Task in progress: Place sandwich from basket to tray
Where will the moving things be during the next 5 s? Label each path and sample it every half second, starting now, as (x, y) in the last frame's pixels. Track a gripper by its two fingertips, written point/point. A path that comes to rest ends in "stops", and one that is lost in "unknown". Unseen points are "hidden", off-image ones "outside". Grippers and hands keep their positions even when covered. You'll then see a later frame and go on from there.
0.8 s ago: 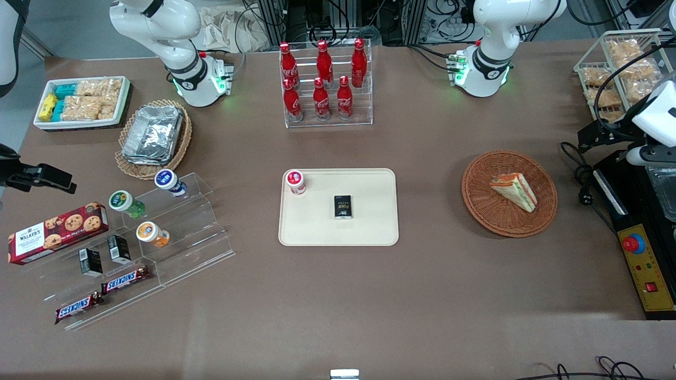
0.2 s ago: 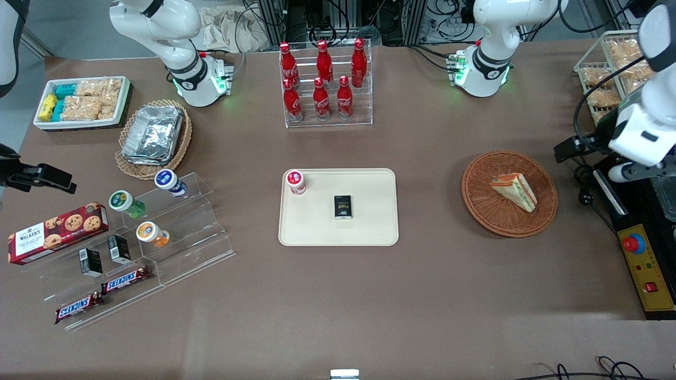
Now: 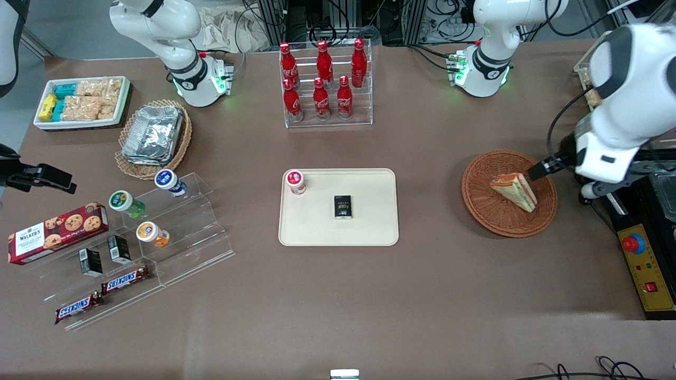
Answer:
wrapped triangular sandwich: (515, 191) (515, 191) (515, 191) (516, 193) (517, 195) (525, 190) (495, 190) (428, 202) (389, 217) (382, 217) (381, 213)
gripper: (534, 177)/(566, 162) (524, 190)/(545, 170) (515, 201)/(529, 180) (509, 202)/(518, 188) (515, 198)/(521, 191) (530, 187)/(537, 184) (489, 175)/(497, 175) (414, 189)/(421, 189) (383, 202)/(390, 202) (377, 203)/(388, 204) (376, 212)/(405, 211)

